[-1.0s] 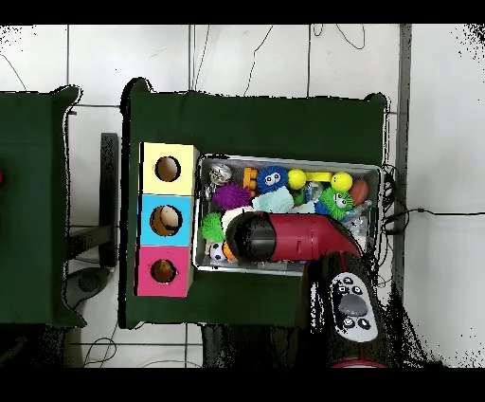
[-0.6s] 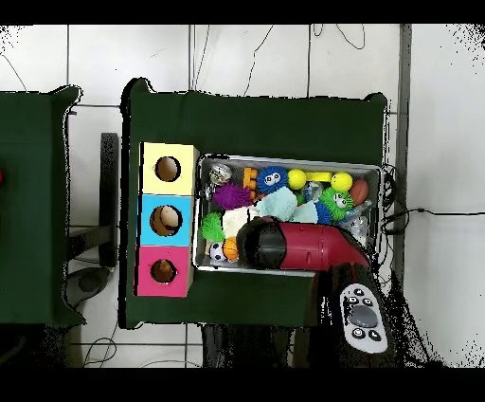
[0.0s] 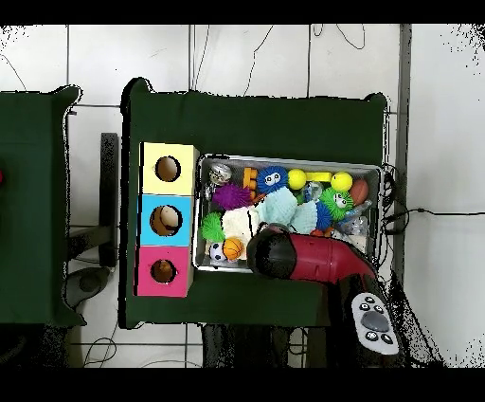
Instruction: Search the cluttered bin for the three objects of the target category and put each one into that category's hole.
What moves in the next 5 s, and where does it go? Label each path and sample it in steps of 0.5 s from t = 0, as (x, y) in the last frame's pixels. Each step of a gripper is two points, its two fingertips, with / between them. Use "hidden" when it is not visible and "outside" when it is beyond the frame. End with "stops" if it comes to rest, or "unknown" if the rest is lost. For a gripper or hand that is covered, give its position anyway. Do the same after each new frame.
light blue cloth: (287, 214) (290, 217) (298, 224) (298, 226) (298, 226) (298, 226) (297, 225) (295, 222) (289, 216) (264, 206) (243, 200)
cream cloth: (255, 231) (255, 231) (255, 231) (255, 231) (255, 231) (255, 231) (255, 231) (254, 231) (250, 230) (243, 234) (237, 236)
blue spiky ball with eyes: (272, 180) (272, 180) (272, 180) (272, 180) (272, 180) (272, 180) (272, 180) (271, 179) (266, 178) (258, 176) (252, 174)
purple spiky ball: (232, 196) (232, 196) (232, 196) (232, 196) (232, 196) (232, 196) (232, 196) (231, 196) (228, 197) (223, 198) (217, 198)
yellow ball: (296, 179) (296, 179) (296, 179) (296, 179) (296, 179) (296, 179) (296, 179) (295, 177) (289, 175) (281, 173) (270, 172)
red ball: (318, 236) (318, 236) (318, 236) (318, 236) (318, 236) (317, 235) (317, 233) (315, 226) (310, 216) (290, 206) (266, 190)
blue and green spiky ball: (320, 215) (320, 215) (320, 215) (320, 215) (320, 215) (320, 215) (319, 213) (316, 207) (310, 202) (290, 193) (273, 188)
orange toy brick: (249, 179) (249, 179) (249, 179) (249, 179) (249, 179) (249, 179) (249, 179) (249, 178) (244, 178) (236, 178) (231, 177)
shiny silver ball: hidden hidden hidden (328, 258) (328, 258) (328, 253) (329, 243) (328, 233) (330, 222) (313, 217) (310, 216)
clear faceted ball: (312, 191) (312, 191) (312, 191) (312, 191) (312, 191) (312, 191) (312, 190) (310, 189) (305, 184) (297, 184) (296, 182)
gripper: (274, 229)/(287, 232) (281, 233)/(295, 238) (317, 240)/(330, 247) (350, 254)/(362, 261) (336, 263)/(349, 269) (333, 259)/(347, 263) (334, 249)/(348, 251) (331, 234)/(344, 236) (311, 222)/(324, 223) (283, 210)/(296, 210) (260, 196)/(274, 196)

